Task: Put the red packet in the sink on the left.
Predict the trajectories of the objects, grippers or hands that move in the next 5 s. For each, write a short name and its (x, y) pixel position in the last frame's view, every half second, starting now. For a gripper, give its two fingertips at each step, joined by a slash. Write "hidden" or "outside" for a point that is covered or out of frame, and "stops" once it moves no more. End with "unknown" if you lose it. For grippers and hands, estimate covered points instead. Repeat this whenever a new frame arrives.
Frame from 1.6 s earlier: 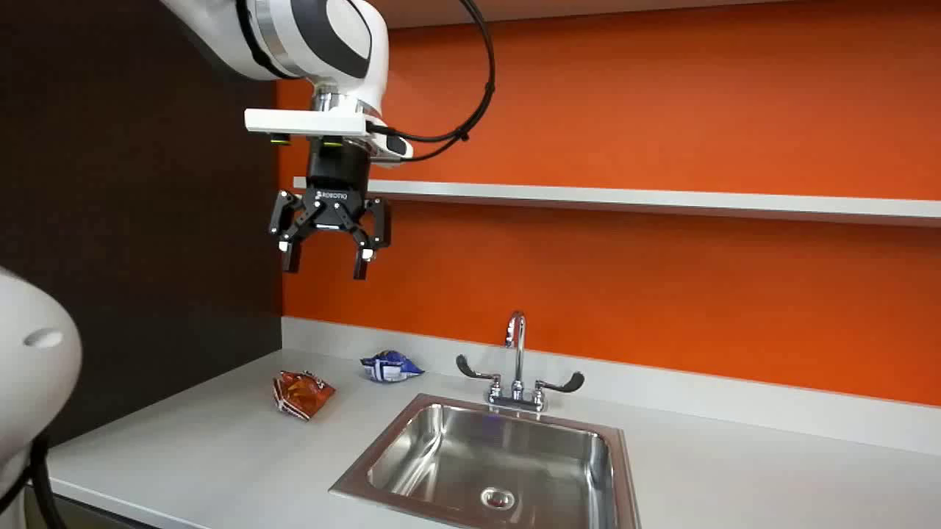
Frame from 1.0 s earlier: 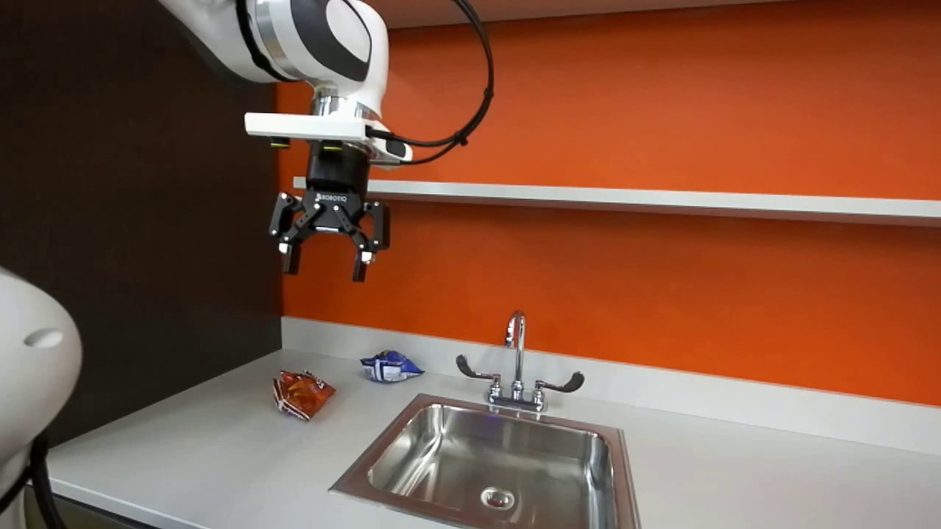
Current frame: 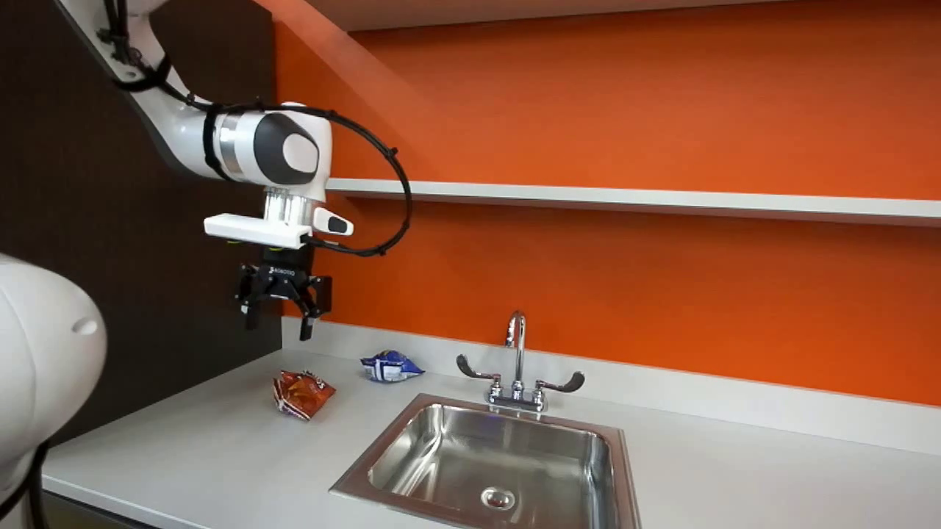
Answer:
red chip packet: (303, 394) (303, 394) (303, 394) (303, 394) (303, 394) (303, 394) (304, 394) (304, 397) (307, 391) (313, 373) (330, 362)
gripper: (307, 338)/(256, 329) (297, 361)/(249, 354) (309, 371)/(266, 365) (317, 376)/(277, 370) (321, 379)/(282, 373) (329, 384)/(291, 378) (324, 387)/(298, 383) (311, 390)/(307, 389) (309, 392)/(308, 392) (311, 370)/(311, 370) (330, 352)/(330, 352)

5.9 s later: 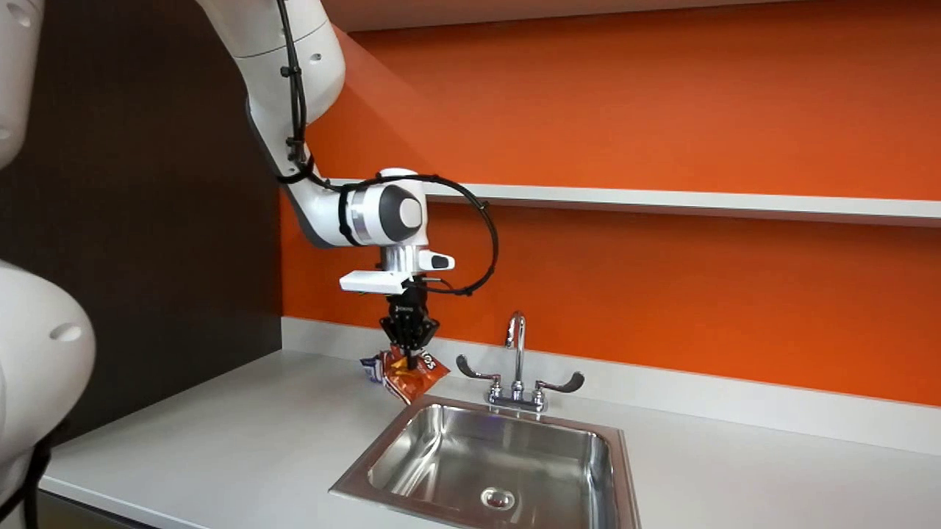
red chip packet: (413, 375) (450, 403) (482, 432) (480, 465) (478, 479) (475, 490) stops
gripper: (412, 367)/(412, 367) (463, 384)/(463, 384) (482, 425)/(482, 424) (480, 457)/(480, 457) (476, 474)/(475, 474) (473, 488)/(472, 487) (472, 491)/(472, 491) (479, 491)/(459, 486) (481, 464)/(445, 456) (460, 440)/(421, 432) (422, 424)/(378, 414)

